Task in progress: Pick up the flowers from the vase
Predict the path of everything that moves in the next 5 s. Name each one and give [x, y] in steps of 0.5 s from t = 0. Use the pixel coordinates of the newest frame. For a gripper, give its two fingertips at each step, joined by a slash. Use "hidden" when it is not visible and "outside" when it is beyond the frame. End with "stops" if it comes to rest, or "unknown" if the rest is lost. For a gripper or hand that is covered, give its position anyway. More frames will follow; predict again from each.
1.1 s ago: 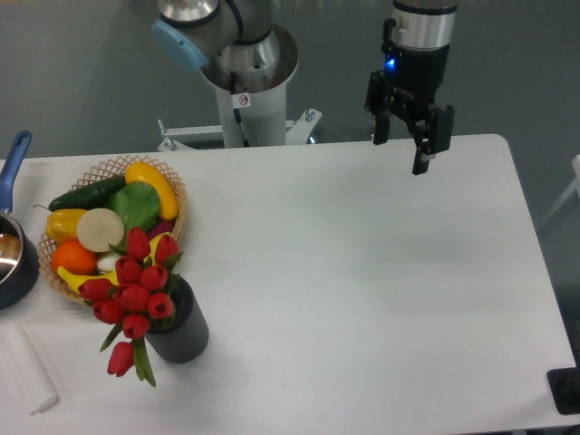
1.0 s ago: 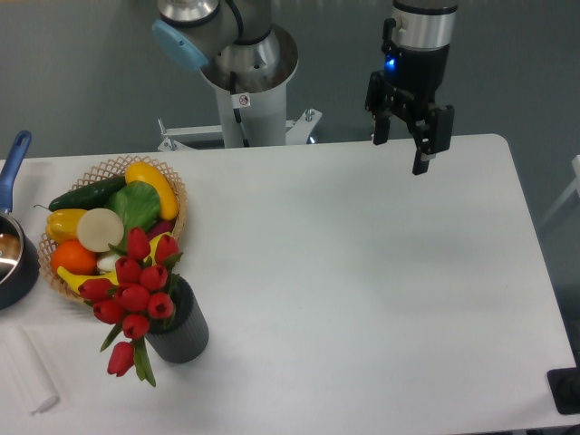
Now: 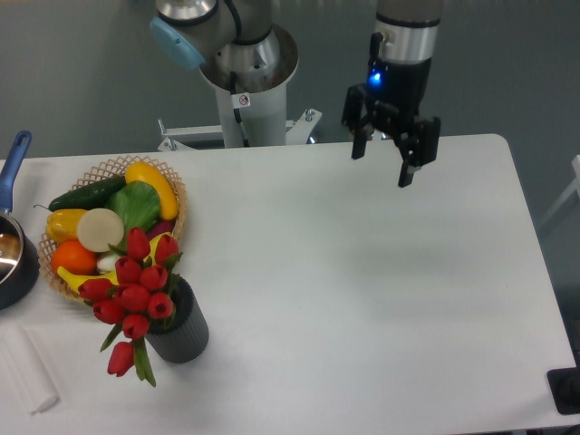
gripper: [402, 182]/[358, 157] [362, 236]/[311, 214] [314, 257]/[263, 231] [265, 278]/[218, 242] [225, 279]/[188, 237] [207, 307]/[172, 262] [184, 325]/[151, 277] [175, 327]/[142, 279] [167, 324]/[135, 276] [157, 320]/[131, 280] [155, 316]/[134, 285]

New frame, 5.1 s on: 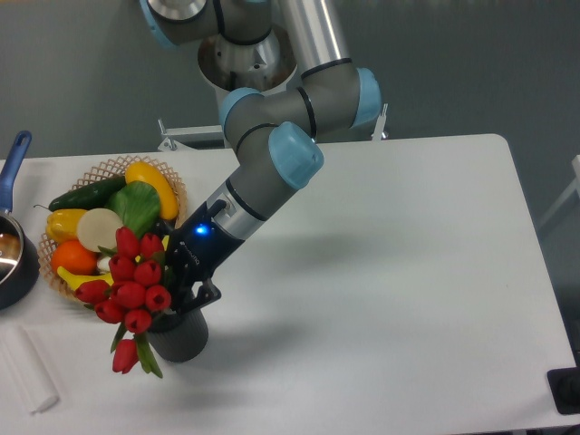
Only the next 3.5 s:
red tulip bouquet: [131, 295] [133, 293] [136, 281] [140, 261] [147, 246] [158, 234] [209, 229] [303, 226]
gripper: [154, 316]/[135, 286] [154, 312]/[137, 287] [153, 303]/[136, 277] [158, 284]/[138, 257] [158, 275]/[136, 247] [167, 268]/[140, 236] [198, 257]/[167, 224] [304, 262]/[268, 233]

